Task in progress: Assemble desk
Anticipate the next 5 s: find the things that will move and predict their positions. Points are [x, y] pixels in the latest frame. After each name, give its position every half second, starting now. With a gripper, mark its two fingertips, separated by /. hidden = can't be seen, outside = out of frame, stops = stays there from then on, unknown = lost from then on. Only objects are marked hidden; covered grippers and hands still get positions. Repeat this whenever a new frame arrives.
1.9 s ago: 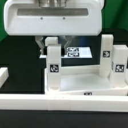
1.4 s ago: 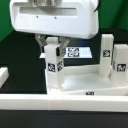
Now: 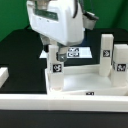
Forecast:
white desk leg: [56, 68] [56, 68] [56, 68] [56, 68] [55, 67] [53, 67] [54, 68] [55, 69] stops
gripper: [48, 52]/[61, 59] [47, 54]/[70, 58] [45, 57]/[72, 58] [48, 58]/[65, 58] [50, 57]/[62, 57] [46, 56]/[56, 58] [48, 57]/[52, 61] [49, 57]/[52, 61] [46, 56]/[61, 63] [44, 59]/[69, 61] [40, 60]/[68, 60]

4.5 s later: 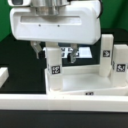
white desk leg: [55, 69] [55, 69] [54, 69] [53, 69] [51, 69] [53, 70] [55, 70] stops
white desk top with attached legs: [87, 77] [87, 77] [87, 77] [86, 78] [86, 78] [89, 80] stops
gripper: [44, 59]/[69, 61] [40, 60]/[68, 60] [44, 60]/[62, 59] [46, 60]/[59, 59] [45, 59]/[55, 61] [49, 59]/[54, 63] [52, 59]/[54, 63] [50, 57]/[56, 65] [47, 58]/[66, 64] [42, 60]/[68, 62] [43, 60]/[66, 60]

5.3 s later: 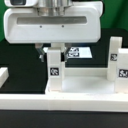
gripper: [48, 61]/[60, 61] [47, 60]/[58, 61] [47, 60]/[55, 63] [49, 60]/[50, 64] [48, 58]/[51, 65] [45, 58]/[61, 65] [43, 60]/[69, 63] [42, 61]/[70, 61] [49, 61]/[62, 62] [49, 60]/[60, 61] [51, 60]/[58, 64]

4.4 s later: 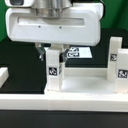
gripper: [48, 60]/[60, 61] [51, 60]/[59, 63] [53, 60]/[56, 65] [54, 60]/[54, 65] [51, 58]/[61, 68] [46, 60]/[68, 66] [42, 62]/[70, 63] [42, 63]/[68, 63] [49, 63]/[61, 63] [48, 62]/[59, 64] [50, 61]/[56, 65]

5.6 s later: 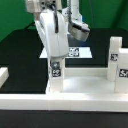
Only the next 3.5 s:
white desk leg: [56, 71] [56, 71] [56, 71] [56, 71] [55, 71] [54, 71] [53, 70] [52, 69]
white desk top with attached legs: [90, 80] [90, 80] [90, 80] [90, 80] [89, 80] [88, 81] [88, 80] [87, 79]
gripper: [52, 61]/[55, 66] [48, 60]/[64, 67] [42, 62]/[67, 65] [41, 63]/[69, 63] [42, 64]/[65, 63] [47, 64]/[59, 64] [46, 62]/[57, 63] [45, 61]/[55, 64]

